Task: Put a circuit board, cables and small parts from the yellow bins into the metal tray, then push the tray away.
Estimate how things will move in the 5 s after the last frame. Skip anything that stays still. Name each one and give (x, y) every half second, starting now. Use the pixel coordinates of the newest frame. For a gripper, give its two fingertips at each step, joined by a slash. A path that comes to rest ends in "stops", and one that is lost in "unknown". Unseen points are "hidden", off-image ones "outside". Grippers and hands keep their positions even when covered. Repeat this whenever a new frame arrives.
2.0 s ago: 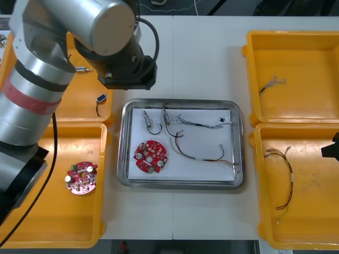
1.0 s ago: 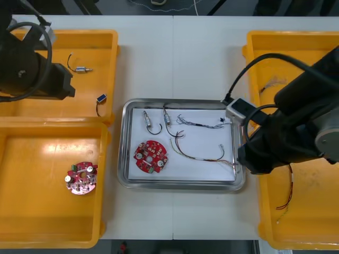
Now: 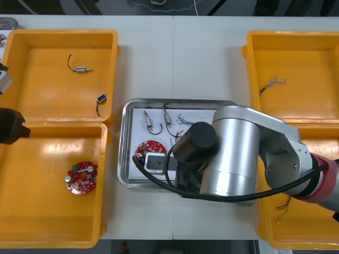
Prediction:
metal tray: (181, 144) (181, 143) (181, 143) (181, 140) (180, 135) (180, 128) (180, 118) (179, 103) (179, 87) (180, 74) (182, 61)
robot's left gripper: (27, 134)/(6, 132) (23, 139)/(2, 137) (15, 147)/outside (13, 145)/outside stops
robot's right gripper: (181, 183)/(183, 163) (188, 192)/(188, 173) (187, 190)/(187, 171) (185, 183)/(185, 176) (185, 180)/(185, 175) (186, 172)/(186, 167) (183, 159)/(183, 155) (181, 142)/(181, 138) (181, 124)/(181, 120) (181, 111)/(182, 107) (185, 96)/(185, 93)

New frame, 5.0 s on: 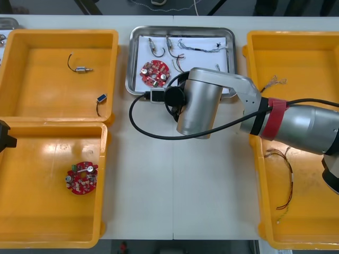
metal tray: (182, 61) (179, 52) (182, 48) stops
robot's right gripper: (185, 96)/(185, 93) (182, 85)/(182, 82) (183, 84)/(185, 71) (180, 86)/(182, 69) (188, 109)/(193, 91) (213, 118)/(223, 100) (250, 131)/(267, 122) (296, 130)/(317, 127) (328, 141)/outside (334, 145)/outside (335, 146)/outside

